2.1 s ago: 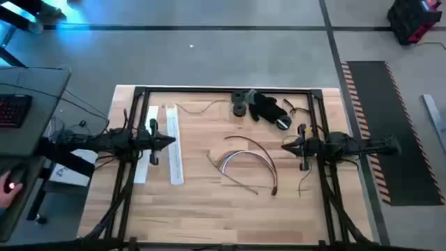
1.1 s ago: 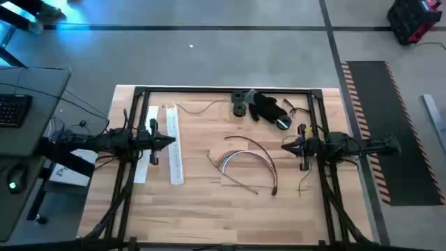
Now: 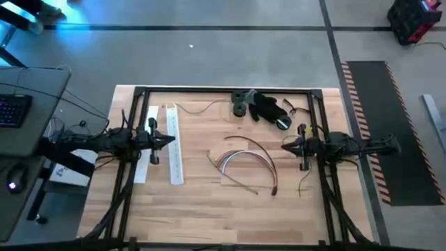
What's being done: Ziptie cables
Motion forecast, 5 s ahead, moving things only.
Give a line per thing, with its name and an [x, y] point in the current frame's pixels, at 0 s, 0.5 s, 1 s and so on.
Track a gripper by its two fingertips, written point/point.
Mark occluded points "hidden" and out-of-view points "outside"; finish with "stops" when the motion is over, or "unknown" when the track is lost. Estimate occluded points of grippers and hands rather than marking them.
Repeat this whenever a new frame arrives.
black zip tie: [231, 177] [231, 177] [231, 177] [231, 177] [231, 177] [231, 176] [231, 175] [232, 177] [239, 191] [243, 197] [239, 194]
left gripper: [176, 138]/[176, 139] [176, 138]/[176, 139] [176, 138]/[176, 139] [176, 138]/[176, 139] [176, 138]/[176, 139] [176, 139]/[176, 141] [176, 142]/[176, 144] [176, 146]/[176, 147] [175, 149]/[175, 150] stops
right gripper: [281, 146]/[281, 147] [284, 140]/[284, 142] [285, 132]/[285, 134] [275, 138]/[276, 141] [262, 162]/[264, 169] [253, 179]/[256, 186] [250, 184]/[252, 189] [249, 192]/[250, 194] [252, 208]/[254, 210] [254, 216]/[255, 218] [250, 214]/[251, 216]

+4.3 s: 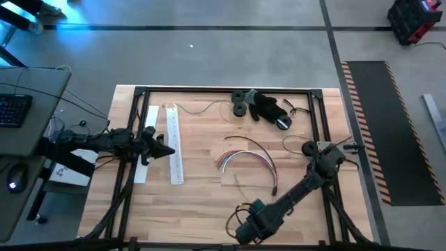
black zip tie: [245, 199] [241, 195] [237, 192] [240, 186] [236, 186] [231, 182] [231, 178] [232, 179] [232, 180] [234, 181] [236, 182]
multicolored cable bundle: [249, 160] [249, 160] [249, 160] [249, 160] [249, 160] [249, 160] [249, 160] [249, 160] [249, 158] [249, 151] [248, 150]
left gripper: [175, 151]/[175, 152] [175, 150]/[175, 151] [176, 149]/[176, 151] [176, 149]/[176, 150] [176, 149]/[176, 150] [176, 149]/[176, 150] [176, 145]/[176, 146] [176, 138]/[176, 140] [176, 133]/[176, 135] [178, 131]/[178, 132] [177, 127]/[177, 128]
right gripper: [255, 217]/[256, 218] [251, 215]/[253, 216] [248, 213]/[249, 215] [247, 208]/[248, 209] [242, 207]/[243, 208] [237, 201]/[241, 205] [247, 194]/[253, 200] [264, 188]/[271, 194] [271, 183]/[275, 186] [269, 167]/[271, 170] [264, 146]/[266, 152]

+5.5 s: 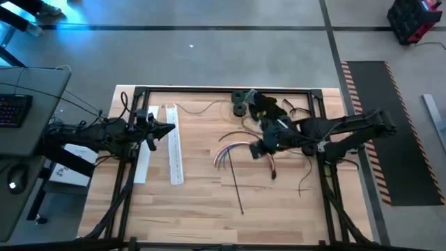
multicolored cable bundle: [247, 151] [247, 151] [247, 151] [234, 140] [219, 137] [214, 157] [224, 177] stops
left gripper: [176, 125]/[176, 126] [178, 130]/[178, 131] [178, 130]/[178, 132] [175, 125]/[175, 127] [173, 120]/[173, 121] [180, 124]/[180, 125] [195, 142]/[195, 144] [204, 154]/[204, 156] [220, 154]/[219, 155] [232, 154]/[231, 155] [239, 159]/[238, 161]
right gripper: [267, 149]/[272, 154] [268, 169]/[276, 172] [272, 170]/[275, 172] [250, 152]/[251, 154] [229, 146]/[230, 148] [235, 163]/[236, 165] [261, 179]/[261, 181] [262, 178]/[263, 180] [263, 176]/[262, 180] [266, 175]/[263, 182] [266, 175]/[265, 184]

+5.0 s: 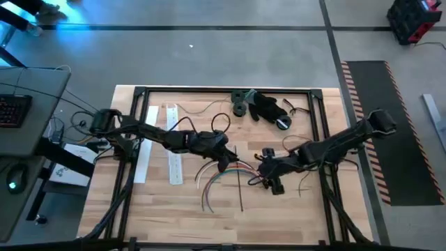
black zip tie: [239, 179] [239, 179] [239, 179] [239, 179] [239, 179] [242, 176] [243, 172] [242, 168] [241, 165] stops
left gripper: [239, 159]/[238, 161] [237, 154]/[236, 156] [238, 161]/[237, 163] [234, 177]/[233, 178] [229, 191]/[228, 192] [226, 197]/[226, 198] [225, 194]/[224, 198] [226, 186]/[226, 193] [231, 176]/[231, 184] [237, 169]/[236, 178] [241, 168]/[240, 173]
right gripper: [266, 175]/[265, 184] [259, 171]/[259, 179] [254, 179]/[258, 187] [243, 190]/[249, 195] [239, 195]/[244, 198] [244, 192]/[247, 194] [246, 185]/[248, 188] [242, 179]/[243, 181] [236, 172]/[237, 174] [233, 168]/[233, 170] [233, 167]/[233, 170]

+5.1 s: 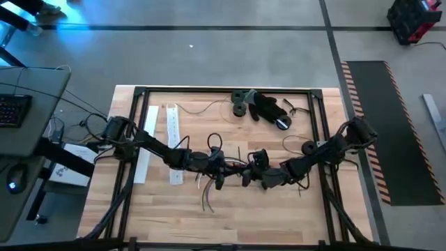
black zip tie: [240, 163] [239, 162] [240, 159] [240, 159] [239, 159] [240, 160] [240, 161] [238, 164] [233, 165] [229, 168] [230, 173]
left gripper: [242, 168]/[240, 172] [238, 172]/[238, 174] [237, 172]/[236, 174] [236, 172]/[235, 174] [236, 173]/[235, 175] [238, 171]/[238, 173] [242, 169]/[241, 171] [241, 166]/[240, 168] [233, 176]/[232, 177] [227, 184]/[226, 185] [221, 187]/[221, 189]
right gripper: [233, 167]/[233, 169] [240, 161]/[240, 165] [251, 155]/[252, 161] [247, 149]/[249, 154] [242, 149]/[243, 154] [240, 153]/[240, 155] [239, 153]/[239, 155] [238, 155]/[238, 158] [229, 149]/[229, 151] [220, 148]/[220, 151] [226, 155]/[226, 157]

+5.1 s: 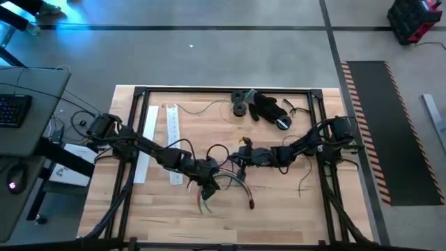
black zip tie: [230, 174] [231, 169] [231, 169] [231, 168] [231, 169] [237, 163] [241, 163] stops
multicolored cable bundle: [221, 181] [222, 180] [222, 180] [222, 180] [218, 179] [222, 177] [227, 177] [232, 177] stops
left gripper: [220, 188]/[220, 190] [225, 180]/[224, 182] [225, 179]/[224, 181] [225, 178]/[224, 180] [225, 178]/[224, 180] [223, 176]/[223, 178] [226, 173]/[226, 175] [231, 171]/[230, 173] [237, 162]/[236, 165] [241, 162]/[240, 164] [241, 165]/[240, 167]
right gripper: [228, 157]/[228, 159] [221, 146]/[222, 149] [233, 163]/[235, 167] [244, 179]/[248, 185] [244, 180]/[246, 183] [251, 173]/[252, 176] [254, 168]/[256, 172] [255, 163]/[258, 170] [242, 166]/[242, 175] [236, 165]/[236, 171] [242, 169]/[242, 172]

